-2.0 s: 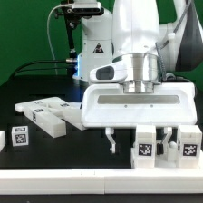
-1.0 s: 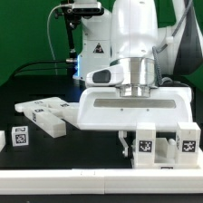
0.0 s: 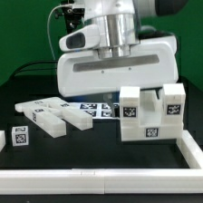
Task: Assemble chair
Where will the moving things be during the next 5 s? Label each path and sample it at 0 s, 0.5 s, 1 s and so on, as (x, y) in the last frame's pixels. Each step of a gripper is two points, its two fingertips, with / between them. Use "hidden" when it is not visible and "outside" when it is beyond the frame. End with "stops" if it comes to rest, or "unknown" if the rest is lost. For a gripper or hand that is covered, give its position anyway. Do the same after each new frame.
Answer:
white chair seat with two legs: (151, 113) (155, 113) (157, 114) (156, 118) (158, 128) (159, 135) stops
gripper: (119, 117)/(121, 117) (127, 113)/(129, 113) (124, 108)/(126, 108) (124, 110)/(126, 110) (130, 125)/(131, 125) (130, 135)/(131, 135) (122, 137)/(136, 136) (104, 123)/(143, 119) (80, 96)/(118, 92) (78, 95)/(115, 92) (63, 102)/(95, 96)

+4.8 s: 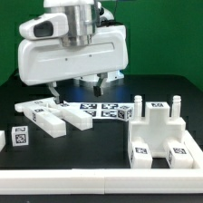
white chair backrest: (53, 114) (53, 114) (53, 114) (53, 114) (55, 114) (64, 115) (70, 116) (72, 118) (74, 119) (77, 119) (78, 119)
gripper: (65, 101)/(98, 95) (62, 103)/(93, 97) (34, 110)/(61, 102) (32, 122)/(59, 115) (38, 124)/(55, 119) (43, 122)/(56, 121) (46, 124)/(58, 125) (39, 119)/(60, 120) (24, 107)/(51, 114) (37, 109)/(65, 112) (36, 111)/(64, 115)

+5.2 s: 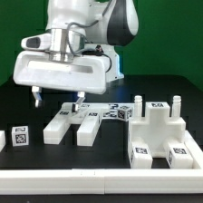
white chair backrest: (78, 119) (78, 119) (79, 119) (80, 119) (80, 119) (78, 112) (77, 104) (77, 95) (84, 77) (86, 70) (82, 71)
gripper: (43, 108)/(72, 112) (48, 109)/(76, 112) (31, 105)/(60, 107) (39, 114)/(69, 114) (50, 128)/(79, 127) (53, 128)/(78, 127) (59, 128)/(71, 128) (54, 102)/(67, 101) (69, 89)/(82, 88) (63, 88)/(75, 85) (67, 91)/(79, 87)

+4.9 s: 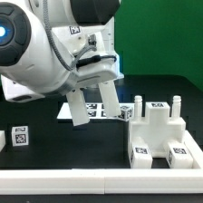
white chair backrest: (84, 70) (72, 76) (72, 78) (72, 80) (74, 81) (77, 81) (81, 82) stops
gripper: (67, 91)/(80, 88) (52, 91)/(64, 88) (46, 91)/(59, 89) (47, 95)/(60, 93) (51, 99)/(64, 97) (52, 99)/(67, 97) (46, 100)/(75, 96) (48, 102)/(77, 97) (50, 102)/(78, 97) (53, 115)/(83, 109) (50, 111)/(81, 104)

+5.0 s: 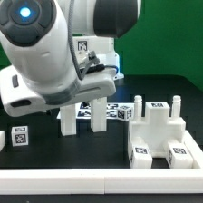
gripper: (50, 111)/(81, 104) (45, 107)/(74, 97) (42, 106)/(63, 96) (36, 102)/(52, 101) (45, 96)/(63, 103) (45, 96)/(63, 104) (52, 102)/(65, 115) (52, 99)/(63, 114) (60, 95)/(71, 111) (59, 96)/(70, 112) (65, 98)/(76, 114)

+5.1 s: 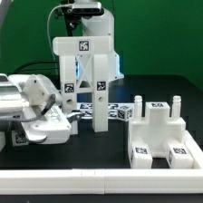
white chair backrest: (84, 82) (86, 83) (86, 68) (89, 63) (88, 74) (82, 87) (70, 92) (59, 97) (44, 103) (40, 107) (51, 111)
gripper: (66, 98)/(78, 114) (69, 103)/(74, 110) (65, 89)/(70, 95) (66, 79)/(71, 83) (56, 78)/(64, 79) (56, 84)/(66, 84) (49, 93)/(62, 92) (40, 90)/(55, 89) (33, 91)/(49, 89) (27, 96)/(43, 98) (41, 106)/(56, 110)

